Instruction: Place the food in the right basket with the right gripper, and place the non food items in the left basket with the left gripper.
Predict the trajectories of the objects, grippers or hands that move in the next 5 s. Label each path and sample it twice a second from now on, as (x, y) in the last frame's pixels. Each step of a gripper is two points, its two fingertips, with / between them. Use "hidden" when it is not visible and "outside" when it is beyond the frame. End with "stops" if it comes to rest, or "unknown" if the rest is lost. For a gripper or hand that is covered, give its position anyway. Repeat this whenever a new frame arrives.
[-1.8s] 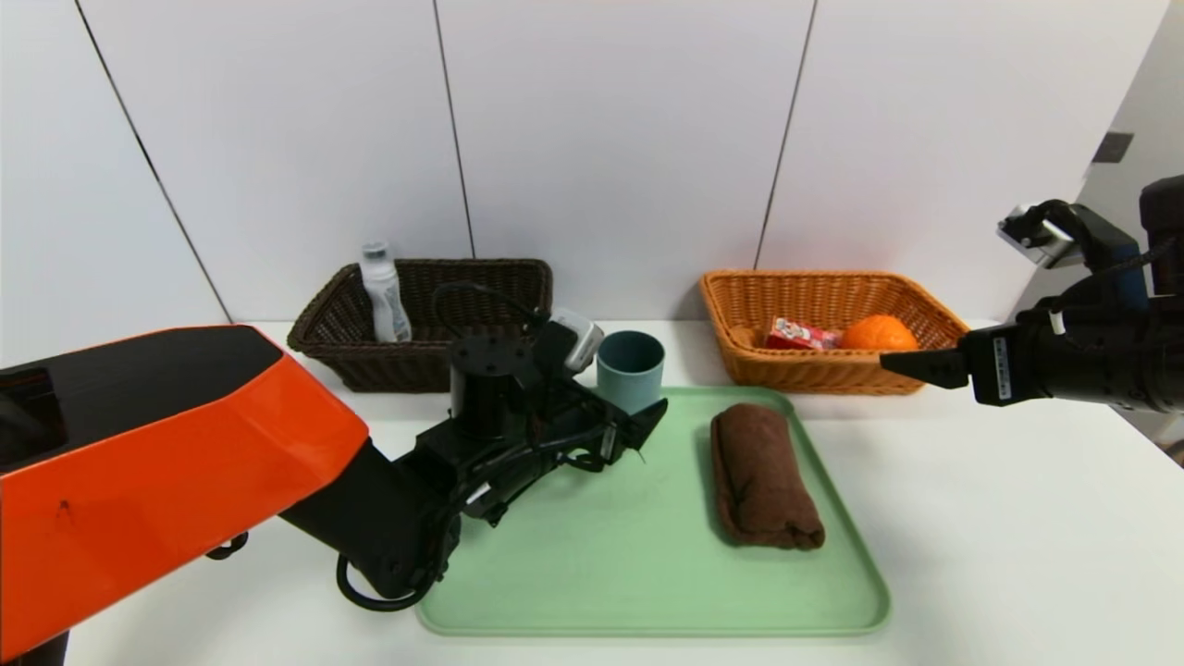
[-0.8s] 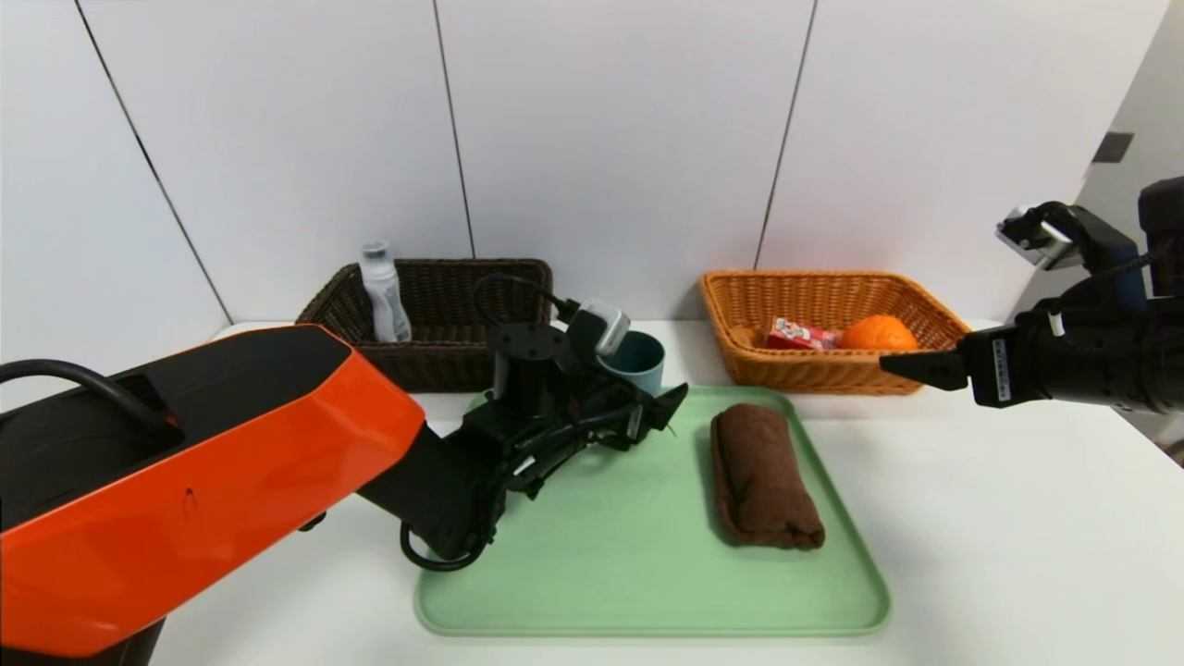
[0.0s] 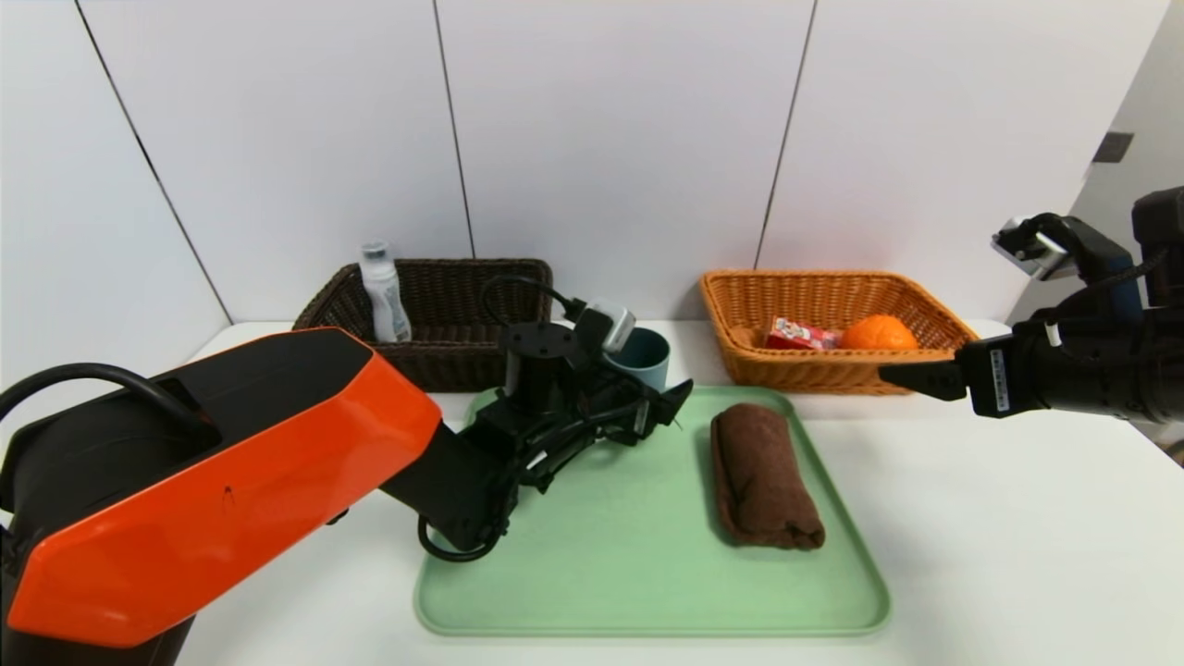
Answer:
light blue cup: (635, 374) (628, 322) (621, 271) (585, 213) (485, 202) (452, 250) (440, 281) (439, 297) (441, 304) stops
robot's left gripper: (622, 348)/(690, 381) (631, 352)/(678, 375) (642, 324)/(694, 346) (567, 177)/(629, 185) (471, 179)/(525, 181) (442, 236)/(489, 238) (429, 268)/(474, 269) (434, 285)/(477, 286) (436, 290)/(479, 292) (435, 291)/(484, 293) (424, 273)/(483, 275)

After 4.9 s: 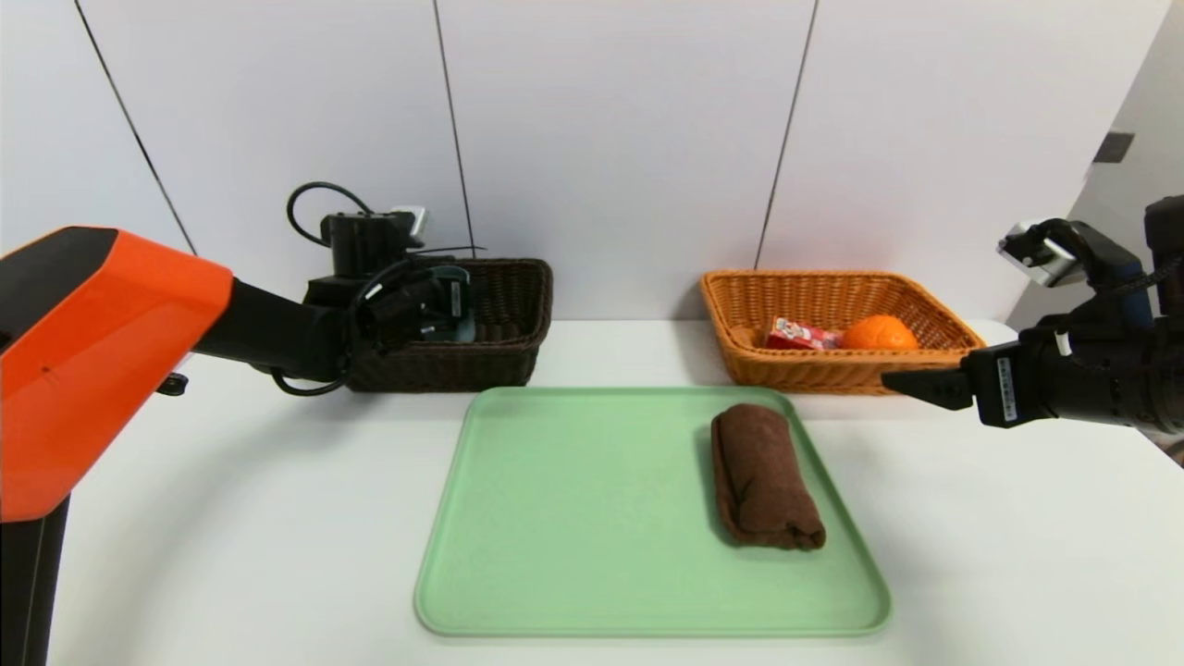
rolled brown towel: (764, 475) (764, 475) (764, 475) (764, 475) (764, 475) (764, 475) (764, 475) hidden hidden hidden (581, 231)
robot's left gripper: (427, 281)/(485, 283) (401, 204)/(478, 205) (499, 247)/(603, 227) (615, 344)/(725, 333) (688, 404)/(805, 394) (709, 437)/(821, 435) (709, 461)/(814, 465) (707, 472)/(808, 479) (737, 470)/(782, 473) (736, 404)/(760, 404) (569, 236)/(591, 235)
robot's right gripper: (898, 383)/(986, 360) (897, 385)/(985, 363) (905, 387)/(995, 368) (938, 382)/(1035, 374) (951, 397)/(1049, 391) (953, 403)/(1052, 397) (955, 410)/(1053, 405) (954, 413)/(1053, 407) (956, 416)/(1054, 410) (956, 419)/(1055, 413) (952, 426)/(1050, 418)

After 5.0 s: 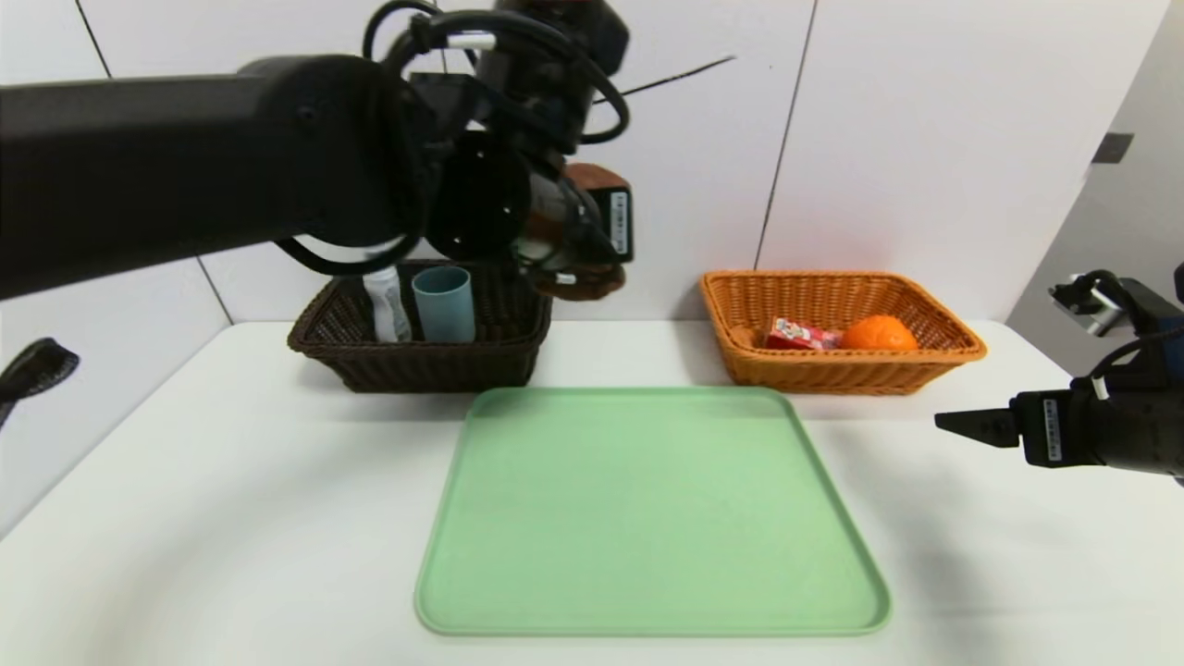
rolled brown towel: (581, 231) (510, 226) (491, 262) (492, 277) (492, 281) (492, 288) (493, 307) (494, 326) stops
robot's left gripper: (569, 236)/(591, 235) (496, 234)/(514, 233) (483, 269)/(499, 268) (483, 279)/(499, 278) (486, 281)/(501, 280) (483, 287)/(503, 286) (465, 291)/(518, 288) (451, 263)/(520, 259) (354, 198)/(459, 204) outside/(104, 242) outside
robot's right gripper: (952, 426)/(1050, 418) (947, 428)/(1045, 419) (943, 429)/(1040, 419) (941, 430)/(1037, 420) (941, 430)/(1037, 419) (942, 429)/(1039, 419) (943, 428)/(1040, 418) (945, 436)/(1043, 425) (960, 369)/(1060, 354) (998, 333)/(1102, 304) (1167, 426)/outside

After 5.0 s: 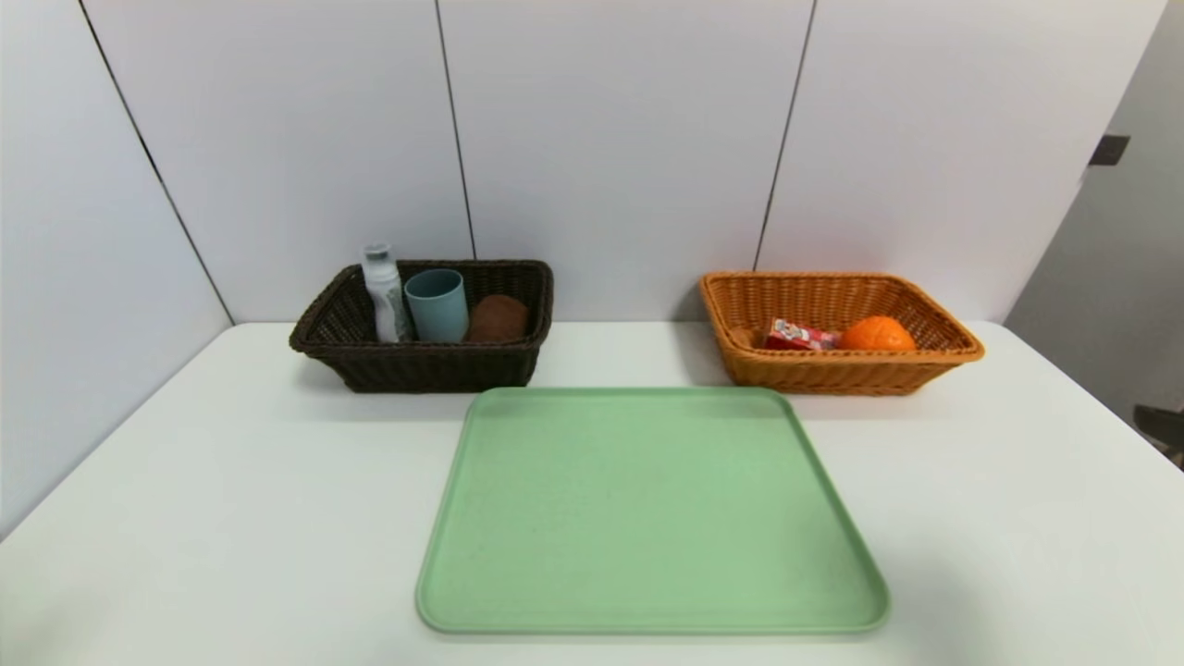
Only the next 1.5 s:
robot's right gripper: (1167, 426)/outside outside stops

